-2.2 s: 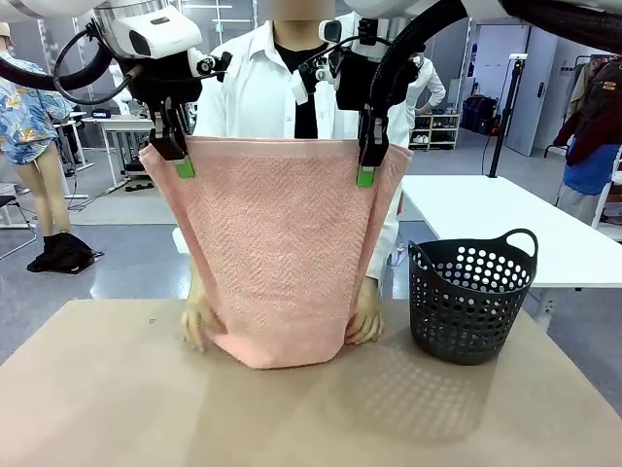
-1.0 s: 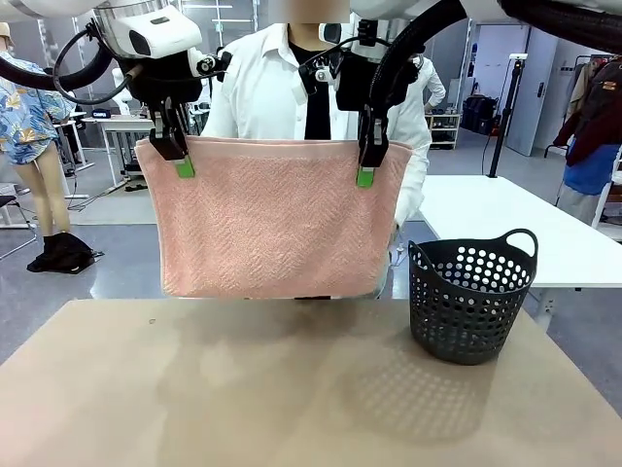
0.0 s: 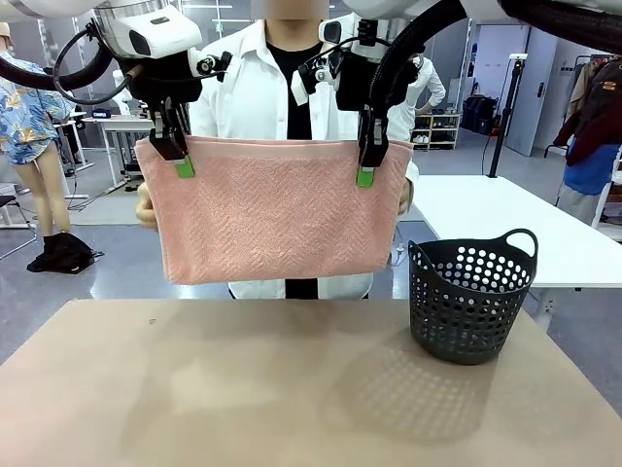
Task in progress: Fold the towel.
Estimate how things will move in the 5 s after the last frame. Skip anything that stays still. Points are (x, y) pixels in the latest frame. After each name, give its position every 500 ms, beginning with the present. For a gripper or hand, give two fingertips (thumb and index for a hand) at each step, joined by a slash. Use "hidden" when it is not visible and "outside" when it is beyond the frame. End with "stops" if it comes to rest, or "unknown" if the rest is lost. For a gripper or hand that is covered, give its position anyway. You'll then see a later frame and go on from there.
pink towel: (275, 208) (275, 207) (276, 206) (276, 205) (278, 202) (282, 198) (282, 219) (281, 277) (282, 333) (282, 347) (284, 341)
hand on the left: (161, 187)/(162, 201) (159, 171)/(163, 185) (157, 155)/(163, 168) (156, 145)/(164, 158) (161, 144)/(168, 160) (167, 141)/(175, 159) (181, 168)/(179, 184) (190, 247)/(178, 261) (202, 316)/(180, 327) (213, 334)/(185, 343) (229, 310)/(205, 320)
hand on the right: (398, 179)/(392, 193) (395, 165)/(390, 180) (393, 151)/(388, 166) (392, 143)/(387, 159) (392, 141)/(387, 157) (393, 142)/(388, 157) (385, 175)/(381, 192) (377, 250)/(383, 266) (365, 311)/(381, 325) (359, 327)/(376, 339) (354, 325)/(368, 334)
robot's left gripper: (190, 175)/(190, 174) (190, 175)/(191, 174) (190, 175)/(191, 174) (190, 175)/(191, 174) (186, 180)/(193, 163) (182, 166)/(189, 148) (138, 118)/(137, 96) outside outside outside outside
robot's right gripper: (364, 184)/(364, 185) (364, 184)/(364, 185) (364, 184)/(364, 186) (364, 184)/(364, 186) (364, 177)/(366, 191) (366, 161)/(369, 185) (408, 94)/(407, 117) (573, 44)/(555, 50) outside/(593, 45) outside/(595, 40) outside/(596, 39)

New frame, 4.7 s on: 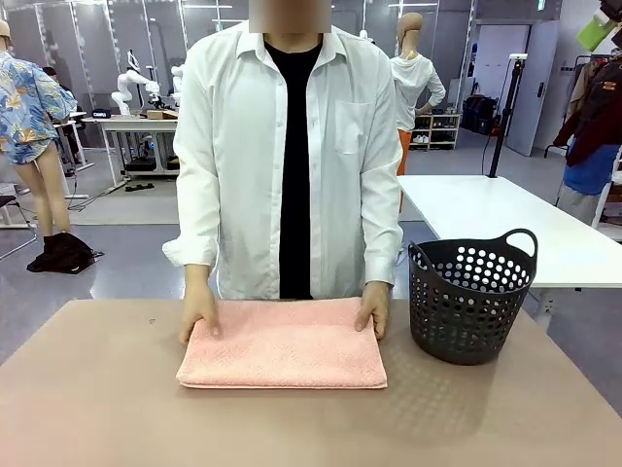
pink towel: (283, 344) (285, 339) (310, 336) (318, 340) (297, 368) (281, 396) stops
black perforated basket: (471, 298) (471, 298) (471, 298) (471, 298) (471, 298) (471, 298) (471, 298) (471, 298) (471, 298) (468, 244) (465, 191)
hand on the left: (216, 333)/(187, 341) (238, 295)/(216, 306) (318, 305)/(317, 296) (342, 312)/(338, 322) (256, 268)/(252, 277) (232, 269)/(227, 277) (219, 298)/(211, 309) (230, 301)/(220, 313) (230, 301)/(222, 313) (293, 292)/(282, 302) (357, 283)/(343, 290)
hand on the right: (359, 328)/(375, 338) (351, 324)/(364, 332) (353, 316)/(362, 328) (336, 298)/(359, 325) (321, 333)/(345, 353) (322, 344)/(338, 357) (351, 295)/(353, 303) (384, 251)/(388, 260) (430, 229)/(435, 240) (440, 202)/(445, 214) (450, 175)/(454, 187)

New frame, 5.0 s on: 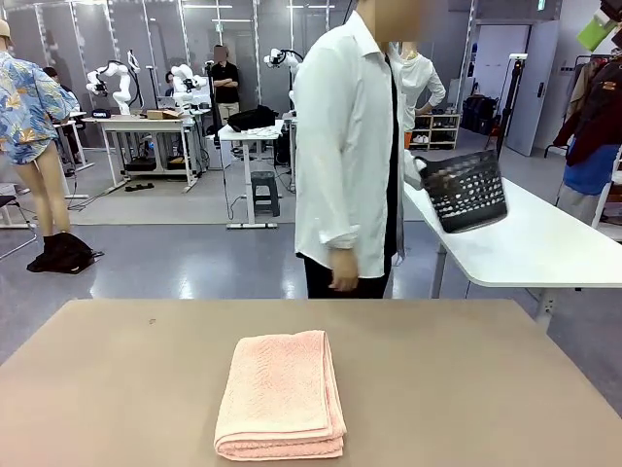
black perforated basket: (465, 191) (474, 189) (484, 187) stops
hand on the left: (357, 283)/(343, 290) (377, 277)/(362, 285) (397, 272)/(380, 280) (416, 271)/(400, 280) (424, 277)/(407, 284) (400, 291)/(388, 299) (392, 285)/(380, 293) (390, 273)/(375, 281) (388, 262)/(371, 269) (395, 261)/(378, 268) (397, 266)/(380, 273)
hand on the right: (450, 175)/(454, 187) (454, 175)/(459, 177) (459, 174)/(464, 167) outside outside outside outside outside outside outside outside
robot's left gripper: outside (96, 172)/(63, 178) (175, 267)/(142, 272) (211, 317)/(178, 326) (213, 321)/(181, 329) (213, 320)/(181, 329) (220, 334)/(188, 346) (236, 356)/(206, 372) (253, 372)/(225, 389) (258, 382)/(243, 395) (260, 380)/(252, 389)

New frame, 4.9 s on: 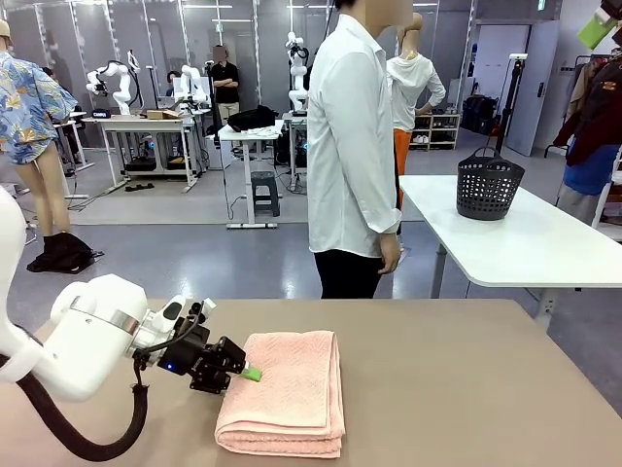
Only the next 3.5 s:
pink towel: (284, 395) (279, 393) (225, 385) (175, 377) (130, 372) (86, 366) (77, 366) (77, 368)
robot's left gripper: (260, 379)/(249, 390) (255, 379)/(252, 383) (217, 370)/(215, 373) (130, 357)/(128, 360) (58, 353)/(55, 356) (56, 344)/(43, 355) (43, 337)/(23, 350) (33, 335)/(6, 345)

